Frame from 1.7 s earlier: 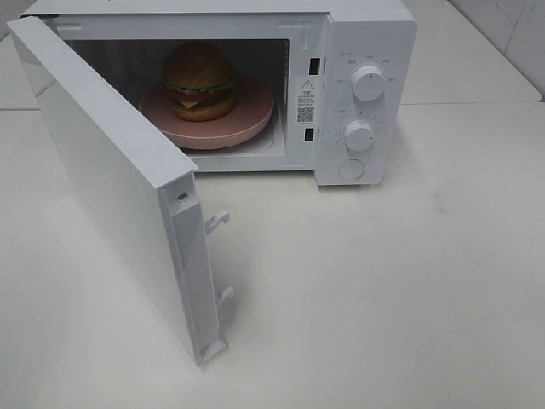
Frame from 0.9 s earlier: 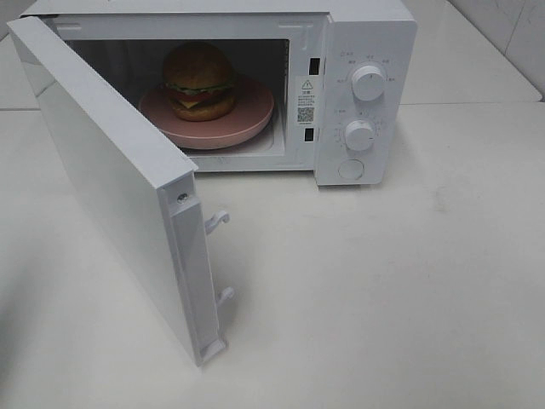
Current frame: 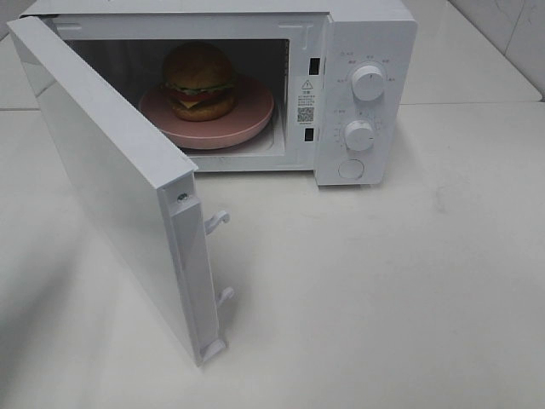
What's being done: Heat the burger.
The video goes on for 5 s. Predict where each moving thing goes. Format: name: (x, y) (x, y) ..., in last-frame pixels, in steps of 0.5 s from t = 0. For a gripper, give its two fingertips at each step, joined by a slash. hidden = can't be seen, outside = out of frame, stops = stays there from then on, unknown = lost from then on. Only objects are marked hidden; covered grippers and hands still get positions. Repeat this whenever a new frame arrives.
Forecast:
white microwave door: (123, 177) (123, 177) (130, 173) (157, 151) (173, 131) (178, 118) (180, 108) stops
left gripper: outside (28, 146)/(33, 156) (79, 149)/(84, 159) (140, 138)/(145, 148) (185, 108)/(190, 116) (211, 84)/(215, 91) (235, 68)/(240, 75) (265, 72)/(269, 78) (258, 76)/(264, 81) (239, 108)/(246, 113) (211, 178)/(219, 182)

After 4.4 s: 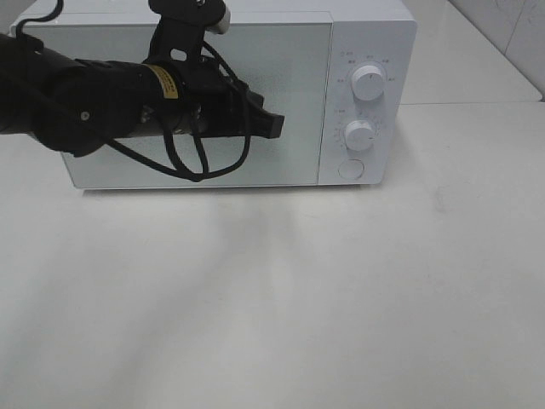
left gripper: (242, 92)/(249, 97) (227, 172)/(235, 176) (147, 203)/(156, 205) outside outside outside outside outside outside outside outside

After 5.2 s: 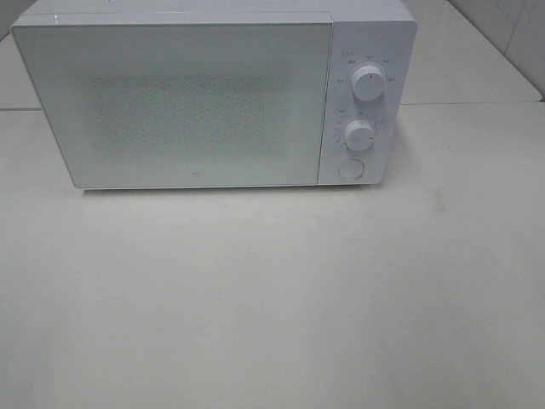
right gripper: outside outside outside outside (447, 127)/(506, 131) (393, 161)/(455, 167) (364, 165)/(426, 169) (356, 160)/(417, 163) (339, 137)/(398, 139) (331, 125)/(389, 128) (329, 130)/(385, 132)

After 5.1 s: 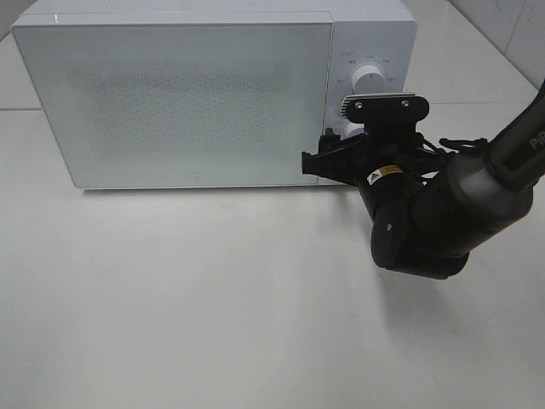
right gripper: (329, 131)/(385, 133) (335, 134)/(381, 135) (341, 133)/(377, 134) (343, 131)/(375, 133) (347, 127)/(368, 139) (354, 121)/(358, 149) (356, 119)/(355, 151) (356, 118)/(355, 151) (356, 113)/(352, 156) (356, 110)/(353, 165) (346, 132)/(361, 157)

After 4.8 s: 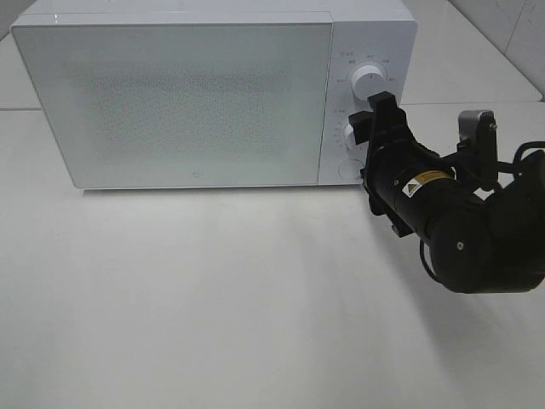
right gripper: (354, 118)/(366, 175) (334, 153)/(354, 130) (336, 210)/(342, 198) (372, 224)/(370, 210) (439, 229)/(433, 211) outside outside outside outside outside outside

